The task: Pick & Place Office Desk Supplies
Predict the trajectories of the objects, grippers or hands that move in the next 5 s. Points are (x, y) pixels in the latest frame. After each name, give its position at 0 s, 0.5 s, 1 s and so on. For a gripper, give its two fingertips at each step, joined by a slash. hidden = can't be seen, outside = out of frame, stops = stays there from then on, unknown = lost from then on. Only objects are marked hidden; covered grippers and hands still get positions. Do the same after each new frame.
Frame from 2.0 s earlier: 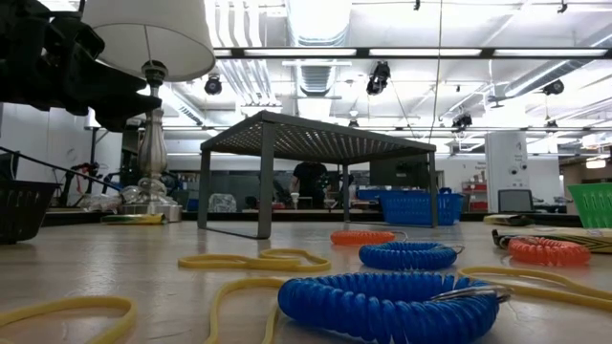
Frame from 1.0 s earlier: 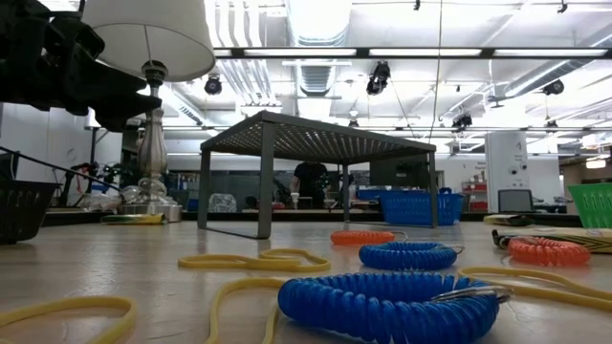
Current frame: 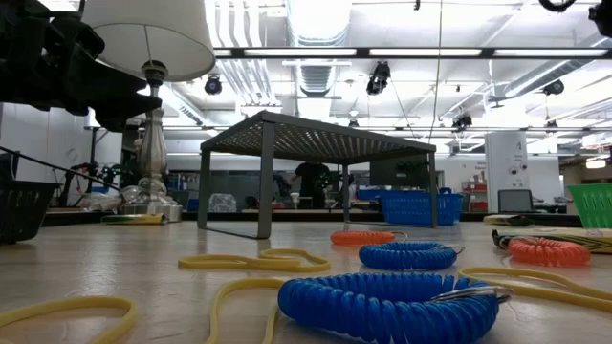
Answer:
robot's right gripper: outside outside outside outside outside (589, 22)/(602, 34) outside outside outside outside outside

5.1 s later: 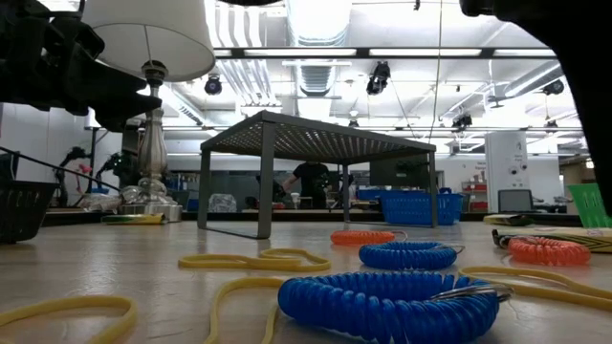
robot's right gripper: outside (586, 199)/outside (428, 53)/(460, 69) outside outside outside outside (410, 54)/(417, 70) (463, 111)/(478, 125) (539, 218)/(593, 230) (570, 260)/outside

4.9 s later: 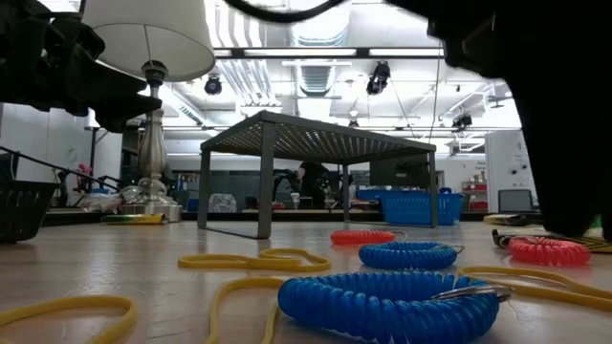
yellow rubber band: (547, 288) (547, 288) (545, 276) (553, 285) (549, 224) (540, 161) (528, 123) (535, 104) (568, 112) (595, 119) hidden
robot's right gripper: (570, 243)/outside outside outside outside (576, 191)/(576, 191) outside outside outside outside outside outside

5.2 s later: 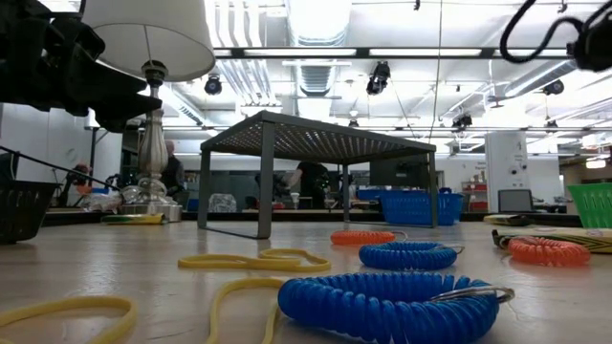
robot's right gripper: outside outside outside outside outside outside (482, 54)/(490, 66) (396, 73)/(411, 84) (314, 106)/(335, 115) (292, 177)/(317, 180) (294, 219)/(321, 220)

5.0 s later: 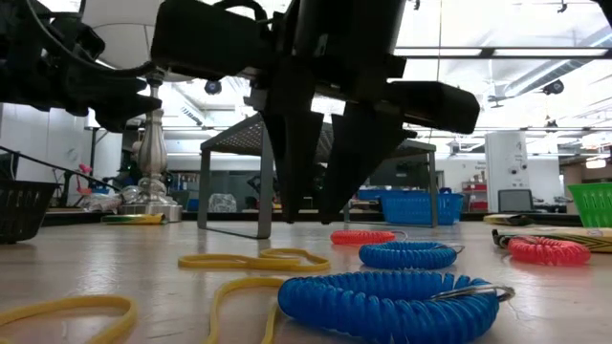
yellow rubber band: (258, 260) (258, 260) (258, 260) (262, 255) (293, 228) (350, 183) (399, 140) (461, 140) (524, 141) (577, 143) (584, 135)
robot's right gripper: (294, 219)/(321, 220) (306, 258)/(333, 257) (321, 259)/(325, 259) (320, 245)/(320, 245) (346, 187)/(346, 187) (373, 107)/(373, 107) (393, 50)/(393, 50) (489, 63)/(489, 63) (550, 63)/(550, 63) (610, 82)/(610, 82) outside

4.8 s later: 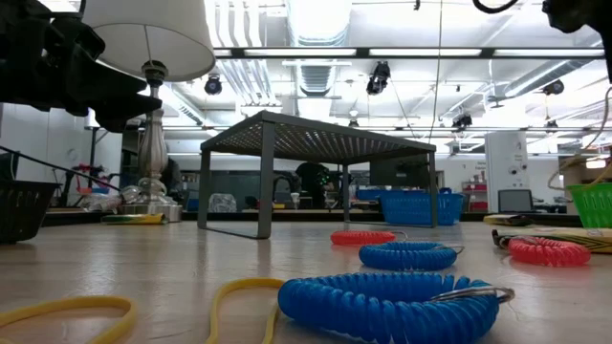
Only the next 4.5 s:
yellow rubber band: (587, 149) (579, 113) hidden hidden hidden hidden hidden hidden hidden hidden
robot's right gripper: outside (607, 43)/(607, 43) outside outside outside outside outside outside (544, 83)/(550, 89) (497, 63)/(504, 72)

